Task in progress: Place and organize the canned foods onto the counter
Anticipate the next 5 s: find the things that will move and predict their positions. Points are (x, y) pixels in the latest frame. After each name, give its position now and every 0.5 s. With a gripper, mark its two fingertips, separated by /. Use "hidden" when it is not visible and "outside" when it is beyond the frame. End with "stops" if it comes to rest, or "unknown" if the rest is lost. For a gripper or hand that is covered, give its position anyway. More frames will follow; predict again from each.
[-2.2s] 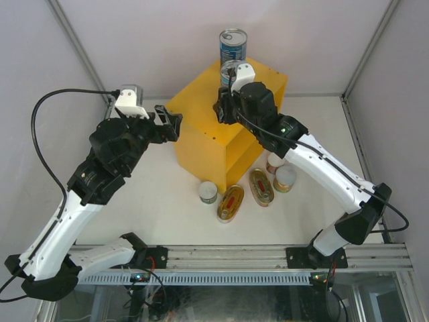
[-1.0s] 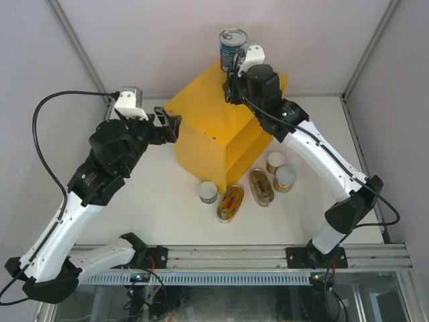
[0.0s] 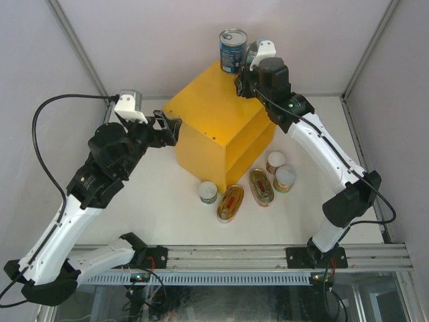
robot's left gripper: (156, 118)/(180, 119) (156, 118)/(180, 119) (157, 119)/(180, 120) (151, 124)/(175, 126) (155, 124)/(178, 126) (160, 121)/(183, 124) (161, 126)/(184, 130) (159, 129)/(181, 132) stops
robot's right gripper: (238, 80)/(247, 79) (242, 78)/(251, 77) (238, 79)/(249, 78) (216, 117)/(229, 112) (264, 166)/(276, 167) (286, 173)/(300, 180) (282, 163)/(297, 170) (275, 158)/(294, 163) (271, 155)/(289, 160) (269, 159)/(286, 163) (269, 159)/(284, 163)

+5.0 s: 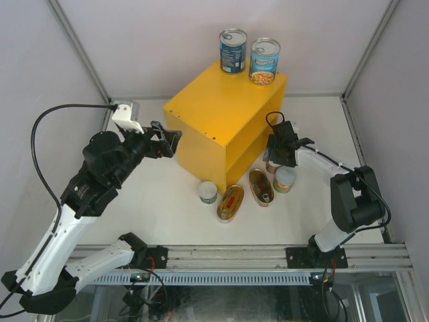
small orange and pink can with white lid: (276, 162) (275, 160) (281, 150) (269, 122) (253, 95) (237, 91) stops
robot's left gripper: (157, 129)/(180, 132) (155, 131)/(178, 133) (153, 129)/(177, 131) (157, 125)/(180, 126) (163, 125)/(185, 125) (167, 122)/(189, 123) (169, 121)/(191, 122) (173, 121)/(194, 122) (173, 121)/(195, 122) (173, 119)/(195, 120) (173, 113)/(194, 115)
robot's right gripper: (269, 159)/(284, 163) (270, 156)/(285, 160) (278, 148)/(293, 152) (280, 118)/(298, 122) (246, 91)/(267, 92) (230, 87)/(250, 87) (228, 88)/(247, 88) (227, 86)/(246, 86) (225, 84)/(247, 84) (224, 82)/(245, 83) (239, 77)/(260, 79)

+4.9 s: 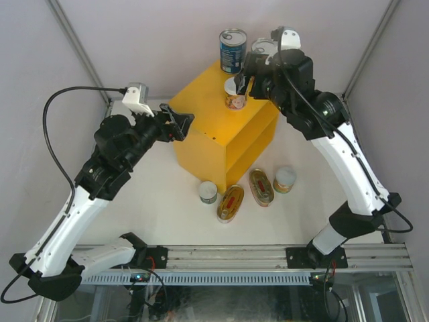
small orange and pink can with white lid: (235, 93) (235, 93) (234, 93) (227, 90) (225, 88) (225, 88) (224, 87) (221, 82) (218, 77) (217, 73) (217, 72)
robot's left gripper: (172, 113)/(193, 115) (176, 113)/(197, 116) (176, 113)/(196, 116) (175, 113)/(196, 117) (188, 112)/(208, 117) (198, 100)/(218, 105) (203, 98)/(223, 103) (201, 92)/(220, 95) (195, 90)/(214, 91) (190, 89)/(210, 90) (180, 94)/(201, 95)
robot's right gripper: (237, 78)/(259, 79) (253, 101)/(254, 101) (248, 98)/(249, 98) (239, 91)/(240, 91) (239, 89)/(239, 89) (240, 94)/(241, 95) (232, 97)/(233, 97) (225, 96)/(226, 96) (219, 91)/(220, 91) (213, 86)/(215, 86) (212, 89)/(214, 89)

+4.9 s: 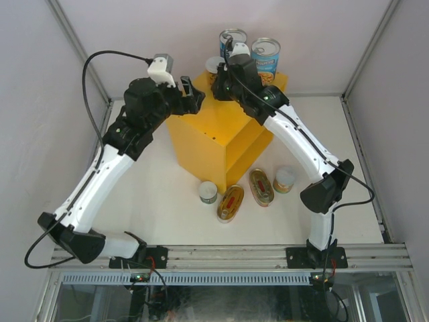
small green can with grey lid: (208, 192) (208, 192) (208, 192) (208, 192) (208, 192) (208, 192) (208, 192) (208, 192) (204, 192) (191, 195) (180, 178)
robot's left gripper: (183, 93)/(203, 94) (149, 119)/(173, 122) (167, 169)/(188, 175) (175, 195)/(195, 200) (185, 193)/(204, 198) (193, 190)/(212, 196) (197, 191)/(216, 198) (201, 188)/(216, 194) (200, 188)/(215, 193) (185, 191)/(201, 196) (171, 176)/(189, 181)
robot's right gripper: (212, 88)/(214, 88) (233, 99)/(244, 99) (268, 128)/(284, 129) (272, 136)/(288, 138) (272, 137)/(288, 139) (277, 137)/(292, 140) (279, 139)/(295, 142) (279, 140)/(295, 142) (278, 142)/(293, 145) stops

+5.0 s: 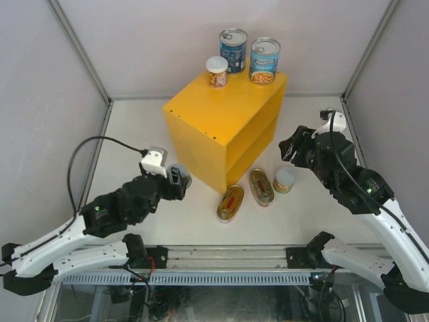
small green can with grey lid: (179, 176) (160, 129) (210, 112) (227, 94) (232, 97) (236, 100) (236, 100) (235, 101) (239, 95) (244, 88) (243, 86)
robot's left gripper: (169, 172)/(188, 177) (148, 124)/(171, 127) (200, 106)/(223, 114) (217, 87)/(238, 93) (226, 93)/(246, 99) (227, 87)/(250, 93) (222, 81)/(245, 86) (182, 77)/(204, 80) (183, 97)/(205, 101) (183, 100)/(204, 105) (177, 103)/(199, 108)
robot's right gripper: (282, 143)/(296, 146) (279, 143)/(293, 146) (275, 134)/(289, 136) (271, 127)/(286, 130) (265, 118)/(280, 121) (262, 116)/(277, 118) (255, 114)/(264, 115) (228, 109)/(229, 109) (231, 106)/(232, 106) (232, 100)/(232, 100) (229, 98)/(230, 98)

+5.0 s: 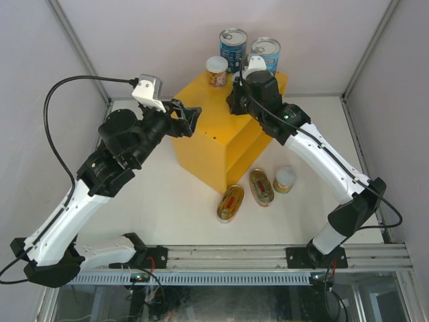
robot's left gripper: (178, 103)/(199, 108) (171, 110)/(193, 115) (164, 139)/(186, 146) (189, 181)/(209, 191) (208, 201)/(228, 211) (217, 208)/(237, 217) (216, 209)/(236, 218) (213, 210)/(234, 218) (214, 208)/(235, 215) stops
robot's right gripper: (229, 98)/(230, 98) (218, 106)/(222, 105) (242, 122)/(252, 121) (258, 151)/(274, 150) (266, 158)/(282, 158) (269, 162)/(286, 162) (274, 165)/(291, 166) (274, 166)/(290, 167) (272, 167)/(289, 168) (269, 168)/(286, 168) (268, 169)/(285, 170)

